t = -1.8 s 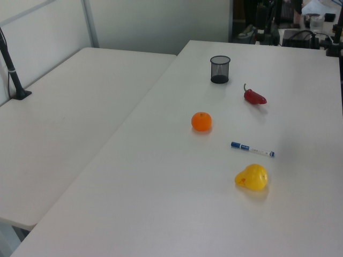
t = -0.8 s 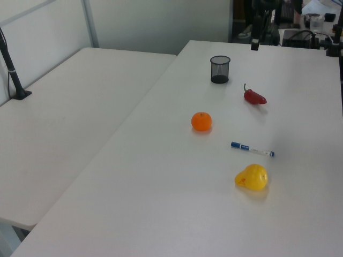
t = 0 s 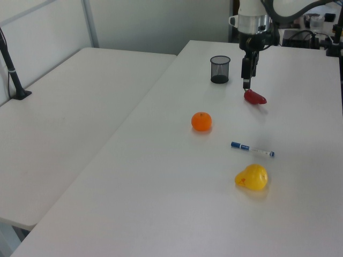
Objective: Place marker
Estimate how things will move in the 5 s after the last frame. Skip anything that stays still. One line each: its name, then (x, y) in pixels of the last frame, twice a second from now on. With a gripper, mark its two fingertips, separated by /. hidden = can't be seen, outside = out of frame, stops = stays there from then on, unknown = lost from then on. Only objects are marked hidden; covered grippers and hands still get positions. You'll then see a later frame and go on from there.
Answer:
blue and white marker: (252, 149) (252, 149) (252, 149) (252, 149) (252, 149) (252, 149) (253, 148) (253, 139) (254, 114) (257, 73) (253, 40)
gripper: (251, 76)/(246, 87) (248, 93)/(243, 105) (247, 111)/(243, 123) (247, 123)/(243, 135) (246, 132)/(241, 144) (246, 136)/(242, 148) (243, 142)/(241, 149) (242, 142)/(241, 145) (242, 112)/(241, 115) (246, 69)/(245, 71) (244, 34)/(242, 36)

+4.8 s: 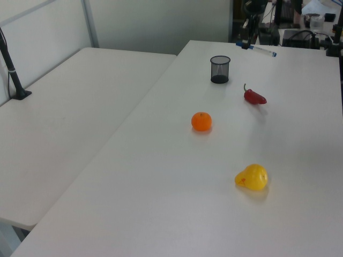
blue and white marker: (256, 49) (245, 28) (233, 26) (226, 32) (222, 38) (219, 46) (218, 57) (219, 65) stops
gripper: (246, 45)/(244, 47) (237, 19)/(235, 20) (229, 16)/(226, 18) (225, 24)/(222, 24) (221, 31)/(219, 32) (217, 37)/(214, 38) (216, 43)/(213, 44) (218, 44)/(208, 46) (220, 41)/(206, 44) (228, 29)/(213, 31) (254, 19)/(239, 20)

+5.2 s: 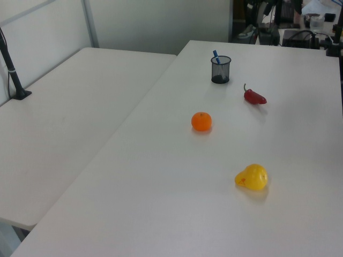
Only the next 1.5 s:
gripper: (266, 14)/(249, 14) (275, 22)/(258, 26) (270, 32)/(259, 40) (265, 31)/(258, 39)

